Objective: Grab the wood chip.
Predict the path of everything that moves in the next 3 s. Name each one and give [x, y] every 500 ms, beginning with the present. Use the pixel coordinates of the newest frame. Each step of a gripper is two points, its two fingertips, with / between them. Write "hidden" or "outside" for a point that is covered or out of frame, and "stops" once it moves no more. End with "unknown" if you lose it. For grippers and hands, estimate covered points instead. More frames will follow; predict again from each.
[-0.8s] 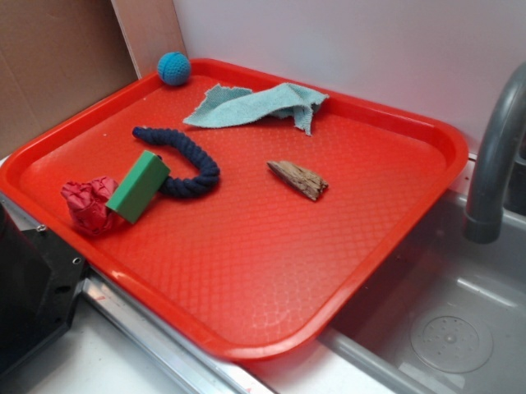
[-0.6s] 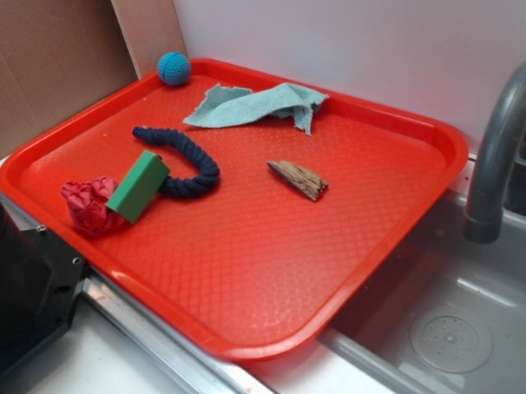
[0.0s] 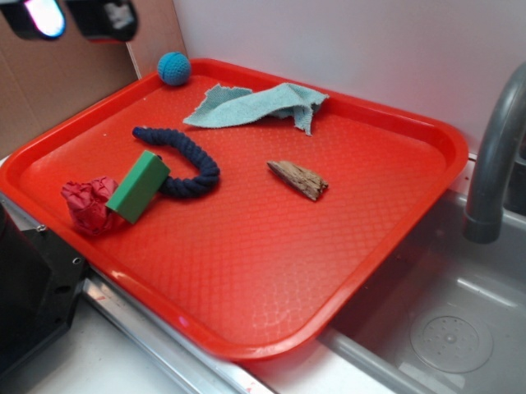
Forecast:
brown wood chip: [299, 179] [299, 179] [299, 179] [299, 179] [308, 179] [263, 136] [180, 66]
robot's right gripper: [72, 45]/[127, 47] [206, 135]/[274, 130] [229, 160]/[300, 153] [249, 165]/[317, 159] [285, 188]/[347, 180] [283, 191]/[319, 190] [199, 62]/[228, 63]

